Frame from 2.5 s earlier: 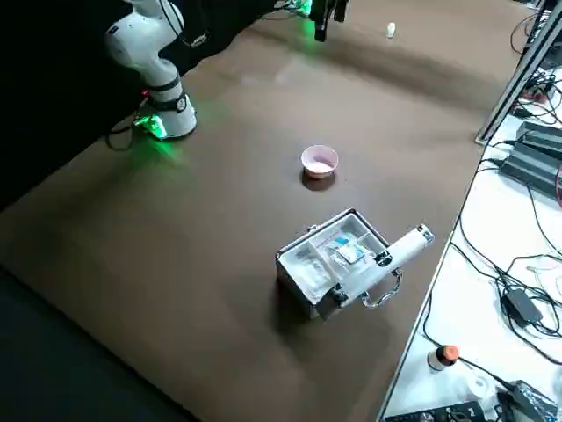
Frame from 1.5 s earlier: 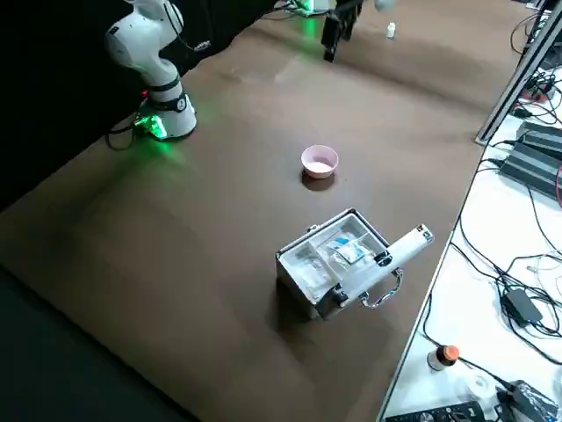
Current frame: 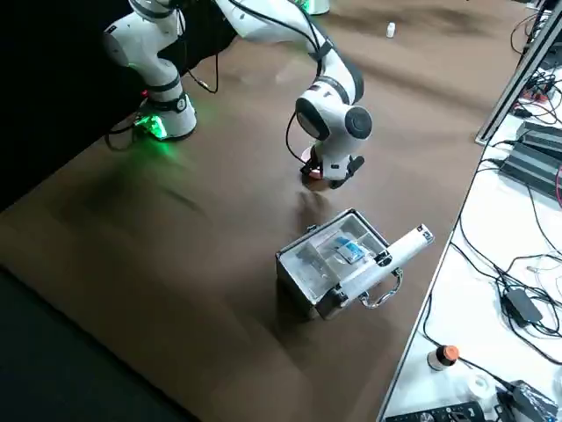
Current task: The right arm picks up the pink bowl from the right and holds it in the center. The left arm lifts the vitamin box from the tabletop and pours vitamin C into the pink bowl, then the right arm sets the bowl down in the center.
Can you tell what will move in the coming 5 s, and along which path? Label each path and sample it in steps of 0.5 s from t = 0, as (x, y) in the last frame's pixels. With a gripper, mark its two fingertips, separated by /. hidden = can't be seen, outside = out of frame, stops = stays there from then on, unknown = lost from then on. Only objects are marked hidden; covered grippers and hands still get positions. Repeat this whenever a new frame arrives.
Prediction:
pink bowl: (320, 162) (318, 161) (316, 159) (336, 132) (359, 101) (373, 74) (380, 58) (387, 49) (393, 52) (399, 55) (399, 56)
robot's left gripper: outside outside/(462, 2) outside/(443, 5) (407, 9)/(423, 16) (397, 17)/(412, 24) (391, 19)/(404, 26) (389, 21)/(401, 29) (387, 24)/(399, 31) (388, 27)/(395, 31) (394, 30)/(399, 33) (416, 20)/(422, 23)
robot's right gripper: (305, 171)/(316, 161) (302, 172)/(309, 166) (303, 167)/(304, 167) (315, 142)/(315, 142) (342, 106)/(343, 106) (359, 71)/(360, 70) (368, 55)/(369, 55) (375, 47)/(376, 47) (385, 44)/(385, 44) stops

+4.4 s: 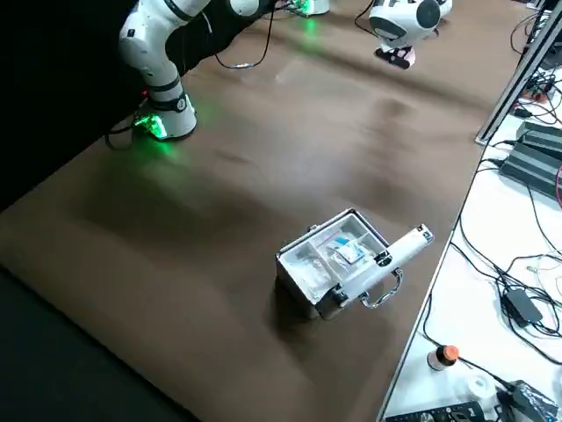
small white vitamin bottle: hidden hidden hidden hidden hidden (437, 38) (434, 40) (430, 43) stops
robot's left gripper: (391, 29)/(396, 32) (411, 24)/(417, 26) (430, 15)/(438, 18) (443, 15)/(451, 17) (439, 25)/(448, 27) (434, 34)/(444, 34) (431, 41)/(440, 41) (427, 46)/(434, 45) (426, 44)/(432, 43) stops

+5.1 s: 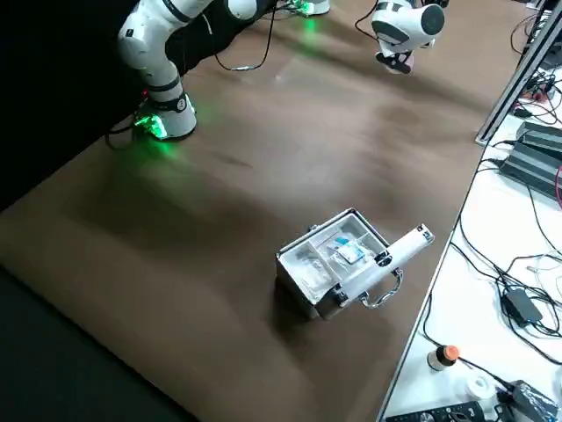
robot's left gripper: (426, 42)/(429, 39) (425, 39)/(426, 37) (426, 38)/(427, 35) (431, 38)/(429, 36) (431, 38)/(428, 37) (427, 39)/(424, 37) (424, 42)/(422, 40) (417, 44)/(420, 43) (414, 39)/(420, 39) (423, 28)/(432, 29) (439, 10)/(448, 11)

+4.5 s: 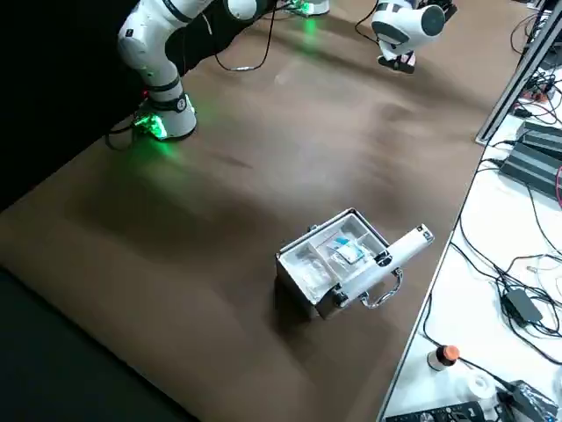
pink bowl: (400, 58) (397, 64) (395, 70) (393, 78) (391, 86) (390, 91) stops
small white vitamin bottle: hidden hidden (450, 11) (444, 18) (434, 30) (429, 36) (427, 38) (426, 41) hidden hidden hidden
robot's left gripper: (423, 29)/(431, 30) (438, 11)/(447, 12) (448, 3)/(457, 4) (442, 17)/(450, 18) (430, 29)/(437, 31) (423, 37)/(430, 39) (421, 38)/(428, 41) (418, 36)/(433, 41) (426, 26)/(444, 31) (440, 4)/(460, 10) outside
robot's right gripper: (386, 50)/(386, 50) (383, 54)/(383, 54) (379, 67)/(379, 67) (383, 77)/(383, 77) (382, 90)/(383, 90) (378, 97)/(378, 97) (377, 98)/(378, 97) (376, 100)/(379, 98) (380, 95)/(390, 88) (381, 90)/(394, 81) (389, 87)/(404, 75)

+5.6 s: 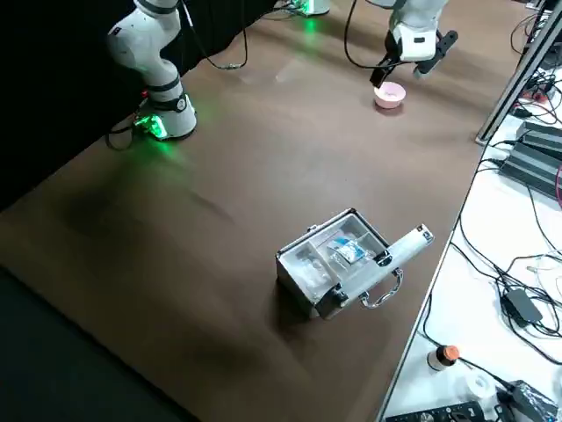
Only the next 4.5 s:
robot's right gripper: (378, 85)/(398, 62) (357, 87)/(372, 66) (343, 70)/(358, 52) (319, 48)/(334, 29) (296, 27)/(313, 10) (281, 25)/(301, 8) (281, 23)/(301, 5) (283, 26)/(306, 10) (281, 33)/(305, 16) (288, 43)/(310, 25)

